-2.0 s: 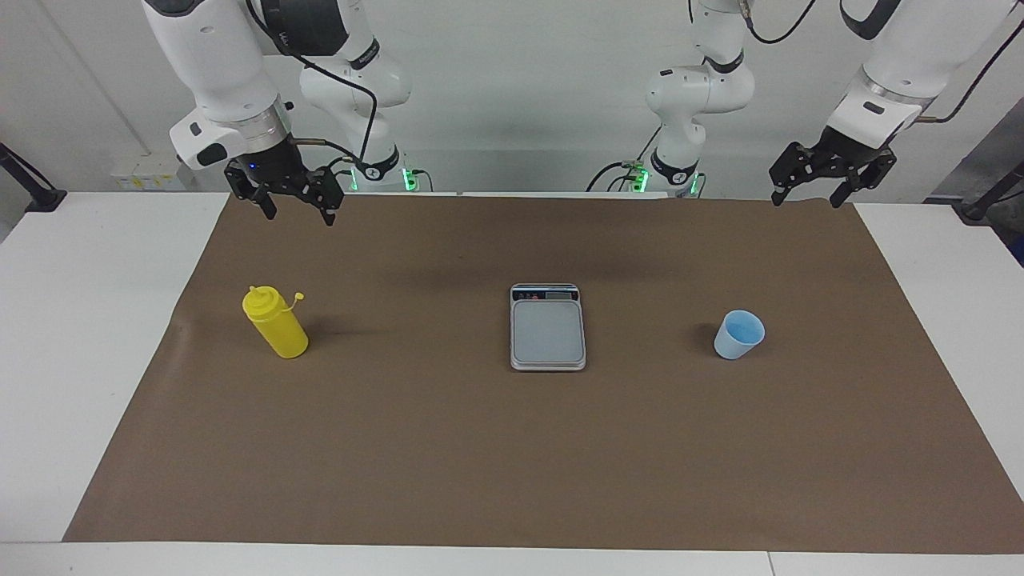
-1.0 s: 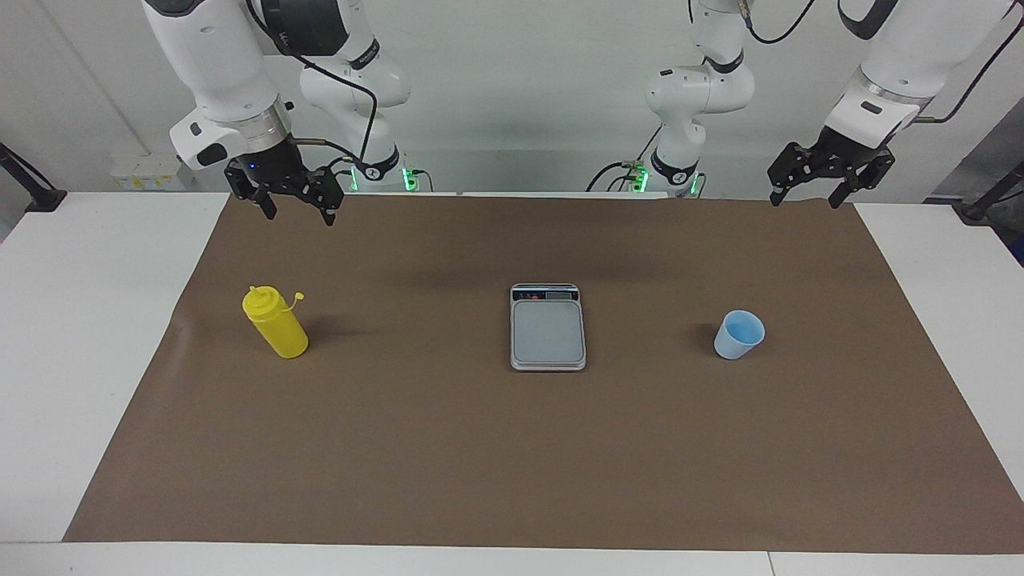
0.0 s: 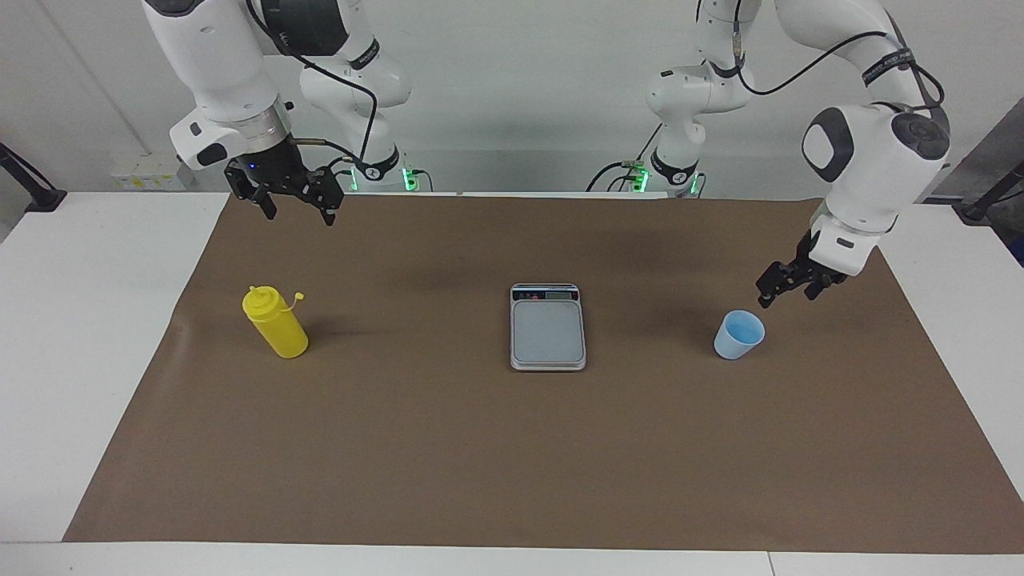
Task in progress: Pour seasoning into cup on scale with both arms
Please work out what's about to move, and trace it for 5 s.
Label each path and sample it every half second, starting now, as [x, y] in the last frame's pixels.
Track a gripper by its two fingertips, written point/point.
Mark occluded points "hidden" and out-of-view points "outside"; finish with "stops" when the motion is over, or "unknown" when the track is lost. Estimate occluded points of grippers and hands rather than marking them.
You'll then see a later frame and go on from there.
light blue cup: [739, 334] [739, 334] [739, 334] [743, 329] [729, 313] [642, 304] [575, 309] [554, 314] stops
robot's left gripper: [768, 304]/[811, 296] [762, 329]/[800, 317] [744, 336]/[775, 325] [759, 333]/[761, 333] [762, 306]/[763, 306] [664, 301]/[666, 301] [590, 309]/[592, 309] [571, 316]/[572, 315] [567, 319]/[569, 318] [560, 320]/[596, 315] [642, 285]/[691, 281]

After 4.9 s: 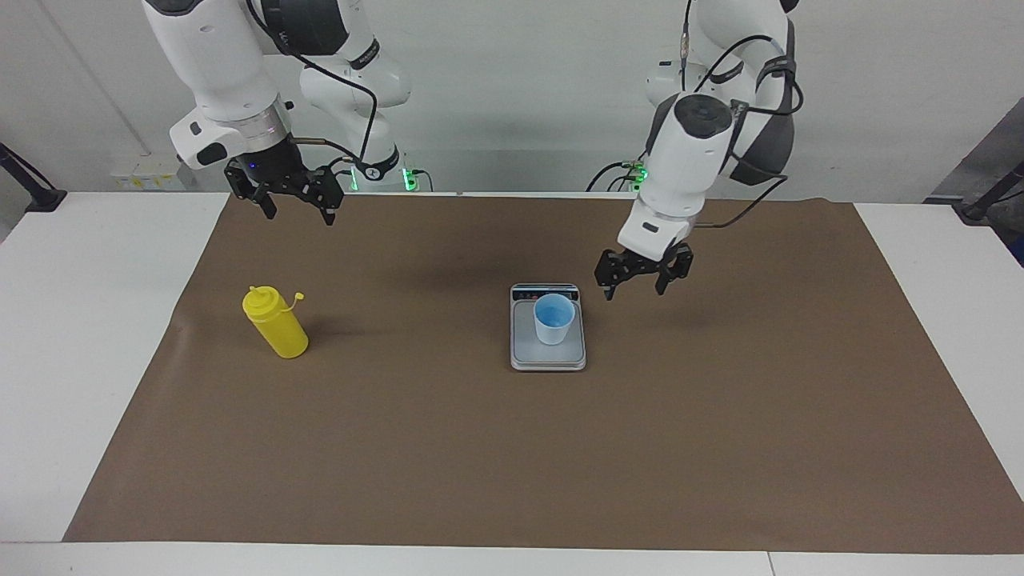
yellow squeeze bottle: [277, 323] [277, 323] [277, 323] [277, 323] [277, 323] [277, 323] [277, 323] [277, 323] [278, 322] [283, 318] [274, 298]
robot's left gripper: [613, 298]/[660, 292] [709, 256]/[761, 257] [748, 217]/[803, 220] [759, 208]/[814, 211] stops
robot's right gripper: [275, 214]/[329, 220] [275, 214]/[329, 220] [273, 214]/[327, 220] [272, 216]/[316, 230] [239, 247]/[266, 272] [211, 293]/[231, 324] [219, 309]/[235, 342] [251, 321]/[265, 353] [276, 315]/[287, 350] [289, 311]/[295, 336] [281, 295]/[284, 318]

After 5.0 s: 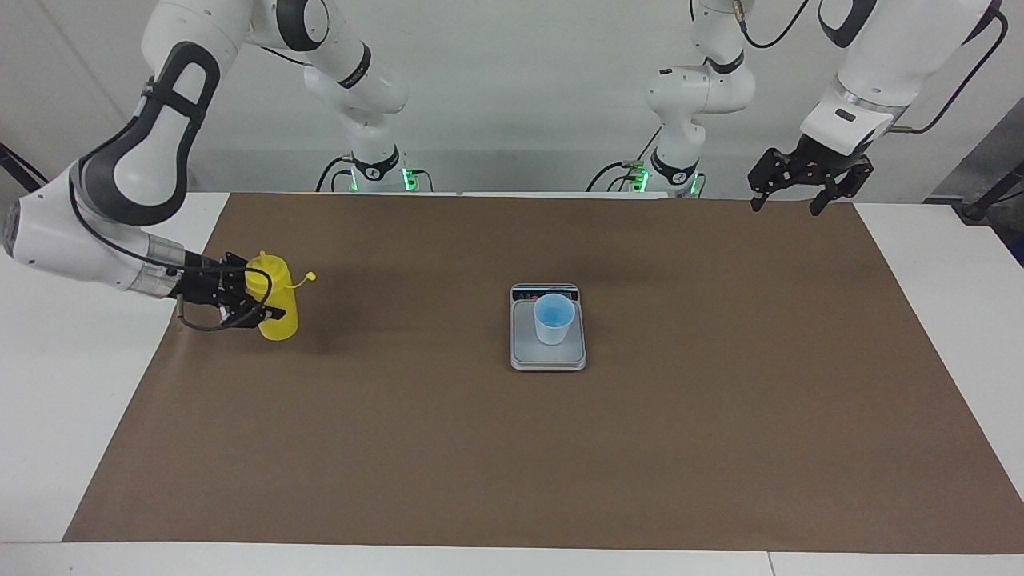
yellow squeeze bottle: [274, 298] [282, 277] [333, 277] [399, 290] [446, 297] [486, 308] [519, 329] [525, 345] [527, 352] [524, 361] [531, 368]
robot's right gripper: [280, 294]/[284, 317] [285, 276]/[287, 296] [338, 280]/[336, 302] [398, 291]/[400, 311] [443, 301]/[451, 316] [481, 315]/[494, 324] [519, 337]/[535, 341] [518, 354]/[536, 357] [522, 361]/[542, 363] [515, 371]/[538, 372] [520, 377]/[544, 376]

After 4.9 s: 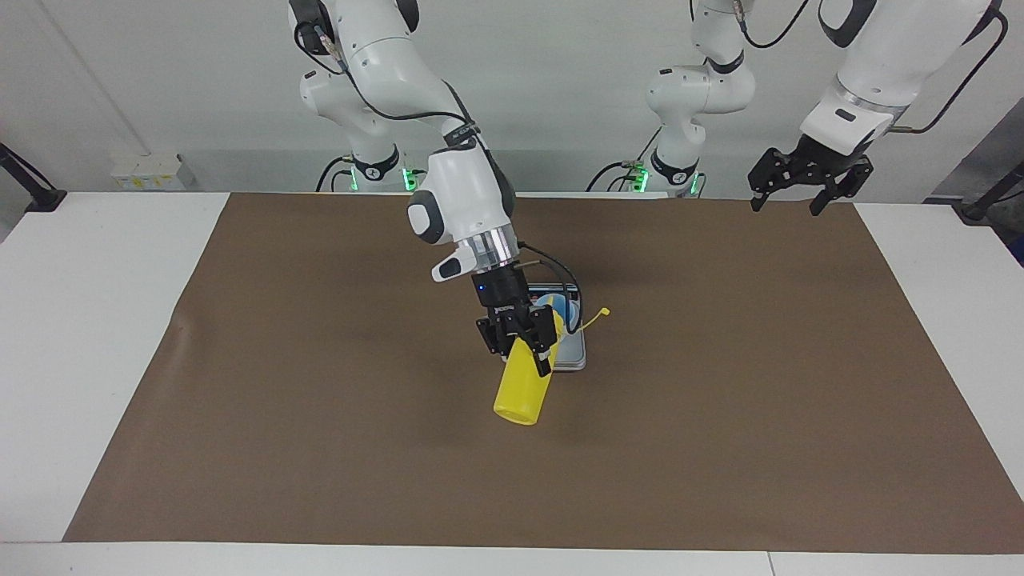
yellow squeeze bottle: [530, 368] [536, 366] [536, 374] [541, 393] [539, 397] [536, 399] stops
robot's right gripper: [521, 376]/[544, 375] [527, 374]/[551, 374] [527, 379]/[551, 381] [533, 401]/[557, 404] [532, 403]/[556, 406] [528, 405]/[552, 408] stops

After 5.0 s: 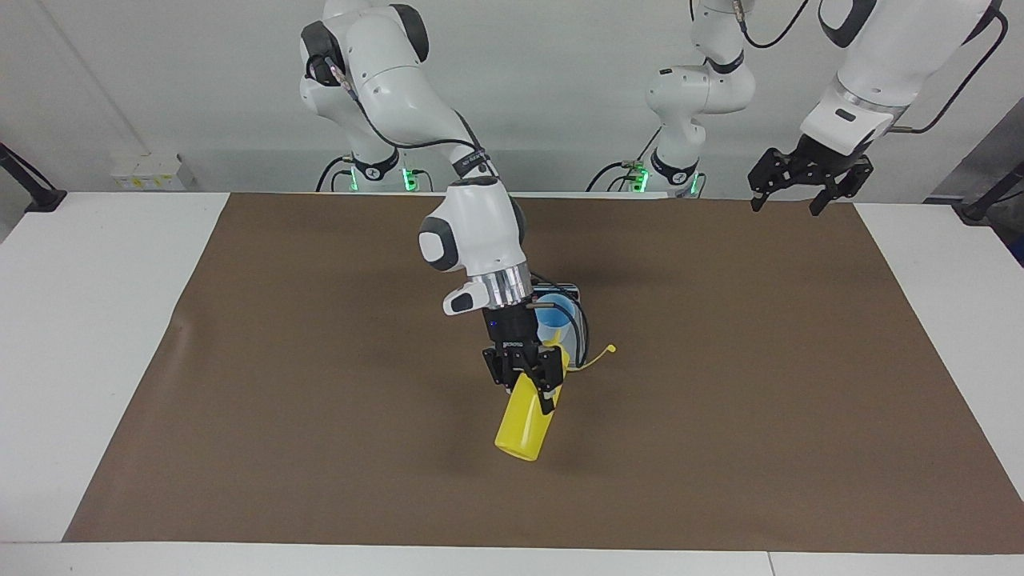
yellow squeeze bottle: [531, 403] [534, 405] [544, 397] [536, 387] [507, 364] [466, 336] [420, 330] [383, 332] [365, 333] [376, 330] [377, 329]
robot's right gripper: [523, 409]/[547, 413] [524, 411]/[552, 413] [533, 404]/[561, 405] [533, 399]/[560, 401] [496, 368]/[521, 375] [465, 333]/[480, 349] [416, 327]/[416, 349] [386, 331]/[380, 355] [371, 329]/[365, 353] [380, 326]/[376, 350] [380, 325]/[376, 349]

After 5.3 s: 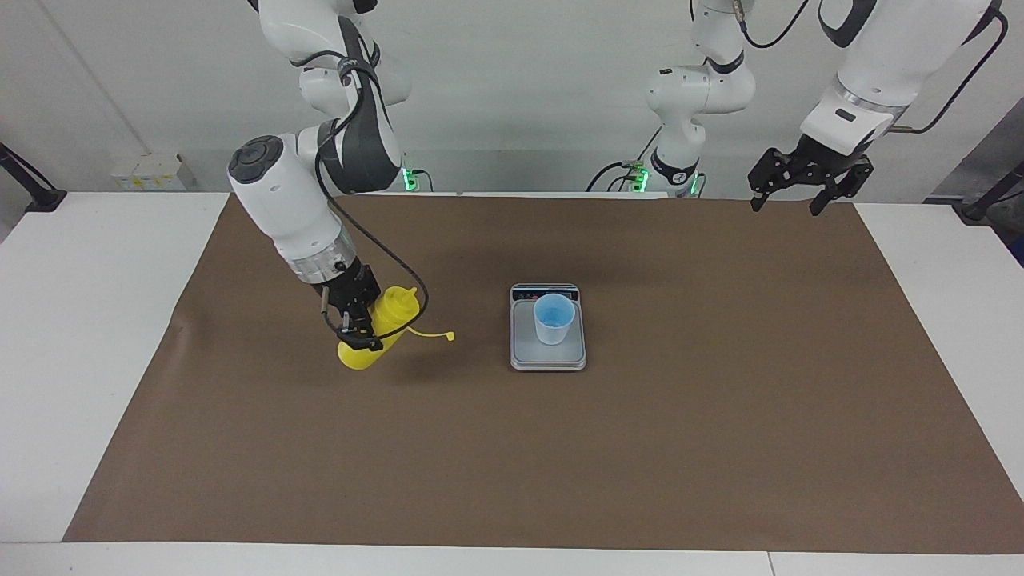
yellow squeeze bottle: [378, 328] [386, 323] [392, 320] [393, 319] [379, 313] [343, 312] [331, 316] [334, 315] [330, 314] [322, 317] [315, 322]
robot's right gripper: [381, 325]/[377, 349] [388, 320]/[385, 344] [393, 317]/[391, 340] [396, 316]/[394, 339] [385, 305]/[379, 330] [351, 307]/[342, 332] [345, 311]/[335, 336] [347, 311]/[337, 335] [346, 311]/[337, 333] [335, 301]/[318, 337] [315, 273]/[297, 312]

